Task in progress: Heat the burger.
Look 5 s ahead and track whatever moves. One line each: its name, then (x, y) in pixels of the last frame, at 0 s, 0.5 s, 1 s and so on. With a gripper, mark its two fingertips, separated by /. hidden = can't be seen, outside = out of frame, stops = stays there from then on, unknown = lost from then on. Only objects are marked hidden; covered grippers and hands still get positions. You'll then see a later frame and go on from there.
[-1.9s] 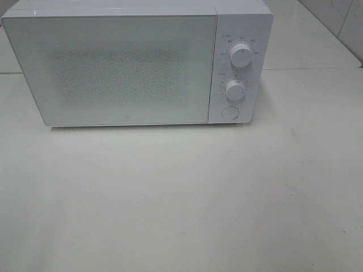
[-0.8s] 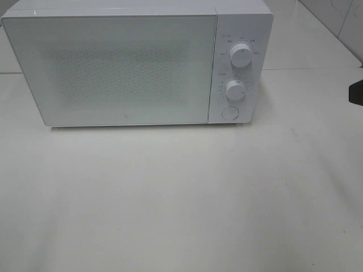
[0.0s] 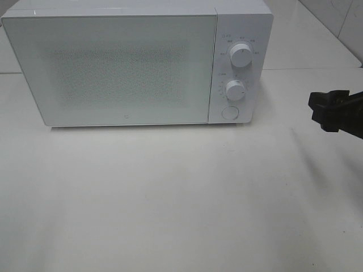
right gripper: (310, 103)/(314, 97) (286, 117)/(290, 111) (251, 121)/(255, 116) (235, 116)/(240, 113) (246, 114)/(248, 116) (247, 121)/(247, 127) (240, 125)/(240, 130) (235, 117)/(235, 122) (230, 112)/(230, 116) stops

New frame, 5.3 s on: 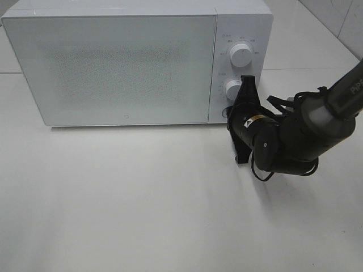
white microwave door: (116, 71) (116, 76) (99, 99) (58, 127) (31, 141) (26, 144) stops
right gripper: (229, 110)/(229, 114) (228, 110)/(228, 114) (227, 109)/(227, 113) (226, 110)/(226, 114) (229, 115)/(229, 119) (231, 125)/(233, 129) (231, 137)/(233, 140) (234, 147)/(238, 150) (234, 131)/(237, 133) (219, 112)/(226, 117) (190, 103)/(202, 127)

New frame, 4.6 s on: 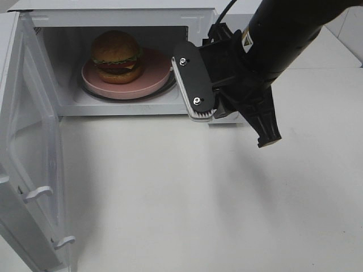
pink plate: (126, 74) (126, 74) (126, 74) (126, 74) (126, 74) (126, 74) (129, 75) (133, 76) (138, 79) (136, 84) (137, 89)
burger: (117, 57) (117, 57) (117, 57) (117, 57) (117, 57) (117, 57) (119, 58) (123, 60) (128, 63) (126, 67) (125, 70)
right gripper: (214, 110)/(222, 116) (187, 102)/(199, 128) (166, 94)/(178, 130) (151, 89)/(160, 123) (137, 84)/(143, 119) (131, 86)/(137, 123) (131, 92)/(133, 109) (134, 95)/(135, 104) (139, 98)/(140, 107) (145, 105)/(146, 114) (157, 111)/(158, 120)

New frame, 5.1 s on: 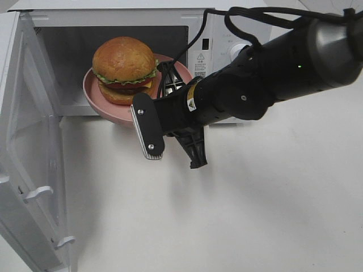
pink plate: (138, 91) (167, 104) (203, 115) (257, 121) (316, 122) (355, 124) hidden hidden hidden (362, 199) (362, 199)
burger: (125, 71) (154, 82) (191, 89) (248, 91) (297, 91) hidden hidden hidden hidden hidden hidden
right gripper: (161, 112)/(162, 121) (200, 125)/(202, 135) (245, 136)/(247, 146) (305, 142)/(307, 152) (349, 142)/(352, 152) outside outside outside outside (356, 212)/(348, 219) (354, 214)/(346, 220)

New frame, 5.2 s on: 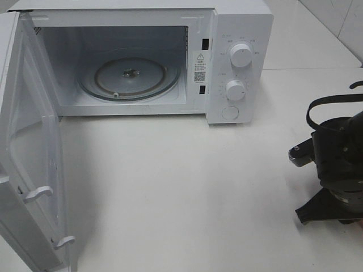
right gripper: (352, 215)/(344, 222) (352, 198)/(333, 210) (361, 196)/(340, 203) outside outside outside outside outside outside outside outside

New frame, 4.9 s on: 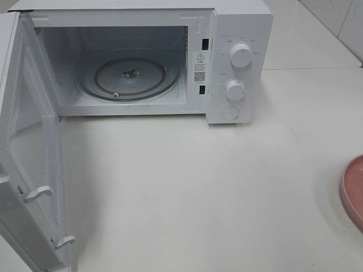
white microwave door: (26, 144) (26, 144) (26, 144) (26, 144) (35, 139) (66, 123) (111, 89) (117, 74) (117, 72) stops
left gripper: outside outside outside outside outside (33, 112)/(36, 117) (75, 93)/(78, 97) (107, 67)/(110, 71) (132, 61)/(135, 65) (157, 54)/(160, 58) (162, 62)/(164, 65)

